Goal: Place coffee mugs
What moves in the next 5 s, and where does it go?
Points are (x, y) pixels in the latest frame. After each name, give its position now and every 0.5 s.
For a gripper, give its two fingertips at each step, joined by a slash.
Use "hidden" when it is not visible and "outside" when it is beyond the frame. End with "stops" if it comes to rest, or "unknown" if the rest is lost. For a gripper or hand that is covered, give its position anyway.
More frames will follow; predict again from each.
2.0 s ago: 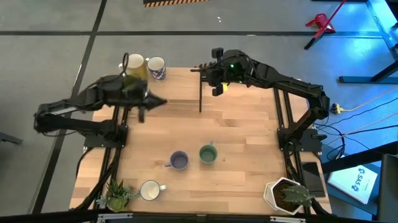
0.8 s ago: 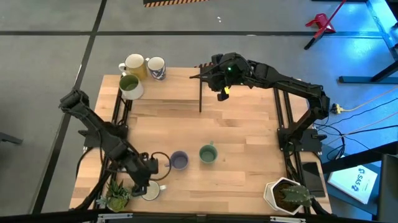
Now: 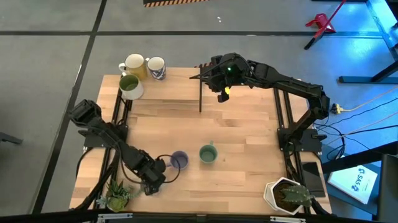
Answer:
blue and white patterned mug: (150, 188) (155, 175) (159, 143) (163, 98) (162, 93) (160, 90) (157, 88) (155, 86) stops
robot's left gripper: (151, 179)/(151, 180) (151, 175)/(151, 176) (157, 142)/(157, 142) (154, 100)/(155, 100) (158, 94)/(159, 95) (154, 92)/(155, 92) (151, 92)/(151, 92) (148, 89)/(148, 89) (147, 86)/(148, 86) stops

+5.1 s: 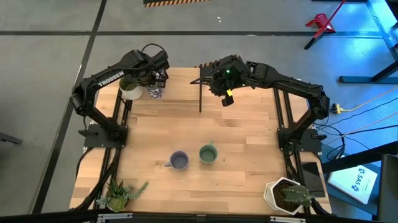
robot's left gripper: (145, 84)/(149, 84) (144, 83)/(148, 83) (141, 81)/(145, 81) (139, 79)/(143, 79) (140, 79)/(144, 79) (139, 79)/(143, 80) (155, 99)/(157, 100) (166, 149)/(167, 154) (171, 156)/(174, 163) (174, 155)/(178, 161) (176, 153)/(176, 154)
robot's right gripper: (210, 89)/(208, 84) (210, 89)/(208, 84) (205, 92)/(203, 86) (187, 88)/(186, 81) (174, 86)/(174, 82) (173, 90)/(173, 89) (195, 97)/(195, 96) (219, 116)/(217, 114) (223, 118)/(220, 112) (225, 114)/(222, 108) (229, 109)/(226, 102)

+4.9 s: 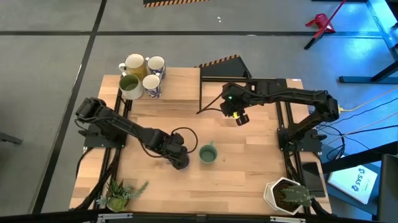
purple mug: (179, 161) (181, 131) (182, 101) (180, 79) (181, 83) stops
robot's left gripper: (176, 154)/(177, 156) (183, 142)/(184, 142) (176, 99)/(176, 99) (171, 75)/(172, 76) (175, 78)/(175, 78) (172, 77)/(173, 77) (173, 78)/(173, 78) (174, 79)/(174, 79) (173, 78)/(174, 79) (172, 76)/(176, 78) (175, 77)/(179, 79)
robot's right gripper: (228, 110)/(225, 103) (233, 102)/(231, 95) stops

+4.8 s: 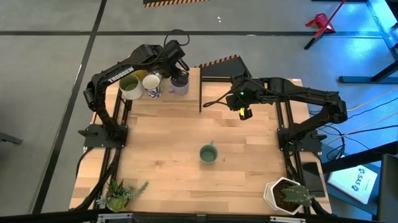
purple mug: (179, 84) (179, 84) (179, 84) (179, 84) (177, 79) (176, 71) stops
robot's left gripper: (174, 74)/(178, 76) (181, 91)/(181, 91) (170, 82)/(170, 82) (155, 80)/(155, 80) (153, 82)/(153, 82) (153, 82)/(153, 82) (152, 82)/(153, 82) (152, 82)/(153, 82) (152, 82)/(152, 82) (153, 83)/(153, 83) (154, 87)/(154, 87)
robot's right gripper: (230, 101)/(228, 94) (230, 101)/(228, 94) (195, 100)/(195, 93) (185, 97)/(185, 97) (179, 86)/(179, 86) (184, 75)/(184, 75) (180, 80)/(180, 80) (174, 81)/(174, 81) (171, 80)/(171, 80) (169, 77)/(169, 77) (177, 67)/(177, 67)

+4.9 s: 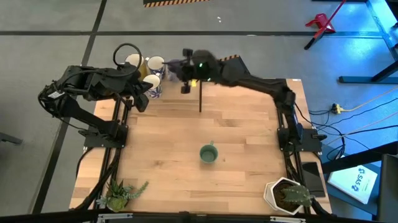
teal green mug: (208, 154) (208, 154) (208, 154) (208, 154) (207, 154) hidden hidden hidden hidden (177, 87) hidden
robot's left gripper: (153, 85)/(153, 85) (179, 109)/(180, 113) (206, 146)/(203, 151) (206, 154)/(202, 159) (202, 157)/(197, 163) (202, 153)/(199, 157) (198, 146)/(198, 147) (186, 100)/(187, 101) (180, 98)/(180, 99) (177, 93)/(177, 94) (176, 92)/(176, 93)
robot's right gripper: (170, 70)/(170, 70) (231, 48)/(231, 48) (268, 46)/(269, 44) (269, 52)/(270, 51) (270, 56)/(271, 54) stops

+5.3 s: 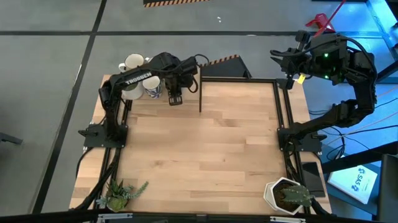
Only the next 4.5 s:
robot's left gripper: (176, 91)/(177, 95) (177, 90)/(177, 95) (175, 86)/(176, 93) (169, 74)/(171, 81) (149, 73)/(150, 82) (137, 92)/(137, 99) (134, 103)/(134, 108) (159, 118)/(158, 122) stops
robot's right gripper: (271, 57)/(272, 55) (271, 57)/(271, 55) (271, 57)/(271, 55) (272, 60)/(272, 58) (289, 69)/(290, 68) (271, 92)/(271, 90) (260, 93)/(260, 91) (252, 105)/(252, 104) (262, 99)/(263, 98) (251, 111)/(252, 110)

